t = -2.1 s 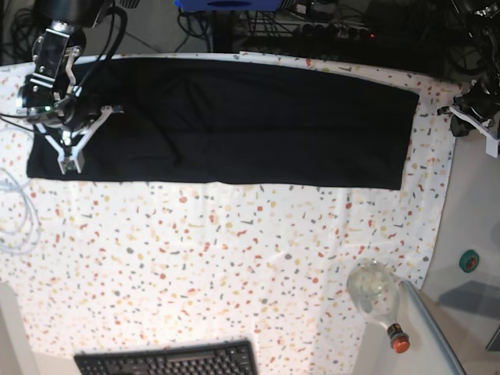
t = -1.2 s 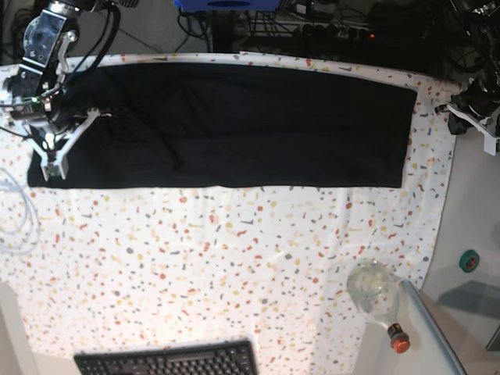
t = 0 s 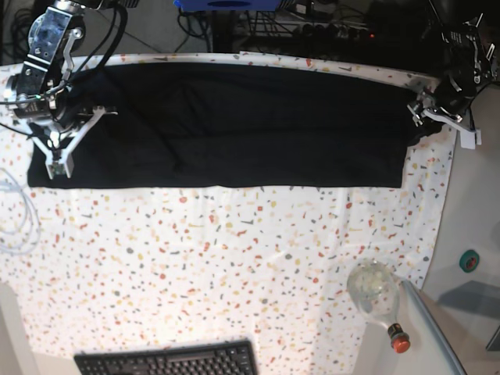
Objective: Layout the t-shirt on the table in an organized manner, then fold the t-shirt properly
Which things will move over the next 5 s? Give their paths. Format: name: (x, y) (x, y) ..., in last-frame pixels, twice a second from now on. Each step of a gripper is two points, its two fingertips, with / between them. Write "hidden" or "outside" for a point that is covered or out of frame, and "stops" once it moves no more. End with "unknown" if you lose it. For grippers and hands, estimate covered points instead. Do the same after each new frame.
black t-shirt: (219, 127) (219, 127) (224, 125) (238, 128) (224, 129) (207, 128) stops
robot's left gripper: (426, 134)/(405, 143) (416, 142)/(395, 150) (397, 138)/(394, 139) (420, 157)/(418, 157) (310, 151)/(306, 149) (269, 147)/(265, 145) (258, 148)/(254, 146) stops

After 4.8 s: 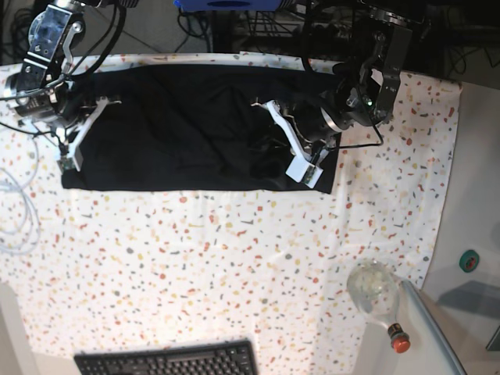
black t-shirt: (204, 128) (204, 128) (204, 128) (204, 128) (204, 128) (204, 128) (204, 128) (201, 128) (181, 136) (177, 139) (178, 139)
robot's left gripper: (256, 146)/(252, 144) (255, 146)/(251, 145) (264, 151)/(241, 140) (317, 175)/(316, 175) (419, 129)/(419, 129) (399, 139)/(399, 139) (356, 133)/(356, 133) (327, 136)/(327, 136) (285, 141)/(284, 141) (259, 140)/(259, 140) (262, 140)/(262, 139)
robot's right gripper: (86, 131)/(86, 131) (86, 131)/(86, 131) (86, 132)/(86, 132) (77, 133)/(77, 133) (68, 141)/(42, 129) (82, 155)/(63, 140) (97, 149)/(79, 137) (95, 138)/(93, 137) (82, 164)/(81, 164) (141, 163)/(139, 164) (188, 179)/(186, 180)

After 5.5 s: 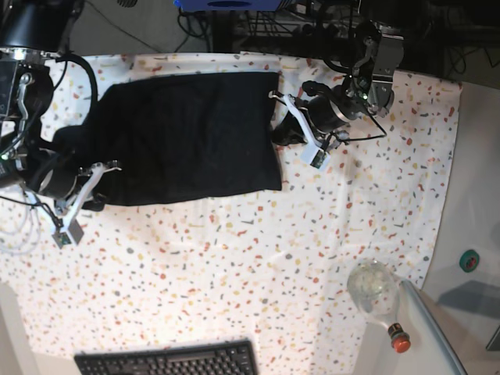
black t-shirt: (178, 140) (170, 141) (178, 145) (195, 142) (211, 139) (224, 137) stops
robot's left gripper: (280, 140)/(280, 139) (285, 141)/(285, 141) (284, 140)/(284, 140) (283, 141)/(282, 141) (284, 141)/(283, 141) (283, 141)/(283, 141) (283, 139)/(283, 139) (406, 126)/(406, 126) (430, 126)/(430, 126) (430, 125)/(430, 125) (445, 122)/(445, 122)
robot's right gripper: (107, 200)/(105, 200) (81, 187)/(80, 187) (105, 198)/(103, 198) (201, 175)/(199, 176) (239, 149)/(237, 150) (264, 144)/(262, 145) (273, 142)/(271, 143) (295, 128)/(272, 142) (316, 112)/(292, 127) (231, 171)/(230, 171) (172, 155)/(172, 155)

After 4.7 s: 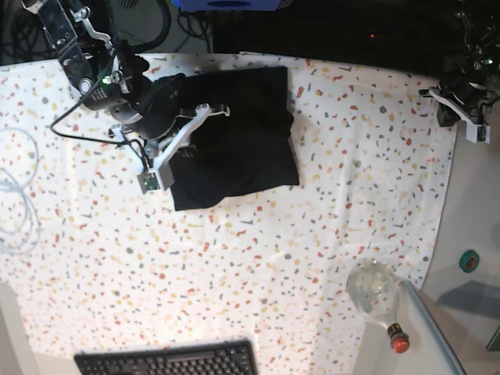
black t-shirt: (227, 136) (227, 136) (231, 137) (235, 138) (237, 139) (237, 139) (237, 139) (237, 139) (237, 139) (238, 141) (241, 144)
robot's left gripper: (442, 123)/(442, 123) (445, 122)/(445, 122) (444, 120)/(444, 120) (444, 122)/(443, 122) (474, 124)/(474, 124) (470, 116)/(470, 116) (469, 118)/(469, 118) (469, 118)/(469, 118) (469, 118)/(469, 118) (469, 118)/(469, 118) (468, 125)/(468, 125)
robot's right gripper: (192, 159)/(191, 159) (168, 155)/(168, 155) (249, 176)/(248, 176) (300, 225)/(299, 225) (299, 117)/(284, 124) (291, 127)/(265, 138) (288, 124)/(258, 139) (280, 131)/(262, 140) (273, 149)/(272, 149) (306, 175)/(305, 175) (331, 197)/(317, 204)

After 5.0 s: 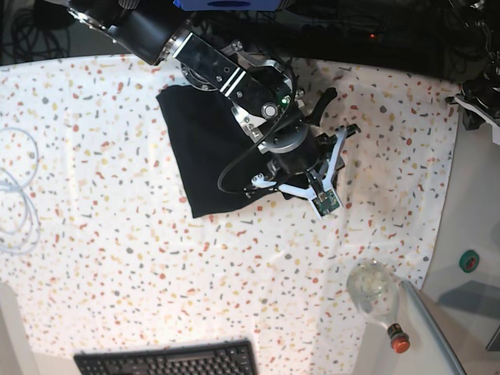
robot's left gripper: (468, 125)/(468, 125) (466, 124)/(466, 124) (467, 123)/(467, 123) (467, 124)/(466, 124) (467, 125)/(467, 125) (467, 125)/(467, 125) (467, 125)/(467, 125) (462, 131)/(461, 131) (459, 132)/(459, 132) (459, 132)/(459, 132) (389, 138)/(389, 138)
robot's right gripper: (331, 197)/(317, 204) (300, 151)/(300, 151) (274, 161)/(274, 162) (302, 157)/(302, 157) (322, 156)/(322, 156) (316, 125)/(315, 125) (343, 133)/(343, 134) (252, 104)/(252, 104) (281, 89)/(281, 89) (316, 105)/(315, 105) (215, 157)/(215, 157)

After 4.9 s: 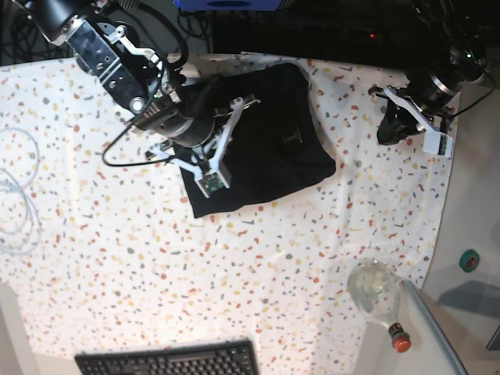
black t-shirt: (242, 140) (242, 140) (242, 140) (241, 140) (245, 139) (252, 141) (226, 151) (220, 150) stops
robot's left gripper: (386, 140)/(386, 140) (354, 131)/(321, 129) (300, 132)/(272, 132) (283, 138)/(276, 138) (281, 142)/(278, 141) (277, 183)/(275, 178) (214, 194)/(215, 188) (207, 186)/(208, 180) (207, 186)/(209, 181) (184, 237)/(199, 184) (247, 202)/(247, 202)
robot's right gripper: (228, 155)/(227, 155) (208, 146)/(208, 146) (197, 151)/(196, 151) (177, 159)/(177, 159) (92, 174)/(92, 174) (85, 163)/(85, 163) (77, 149)/(77, 149) (78, 144)/(77, 144) (78, 143)/(78, 143) (78, 143)/(78, 143) (119, 144)/(119, 144)

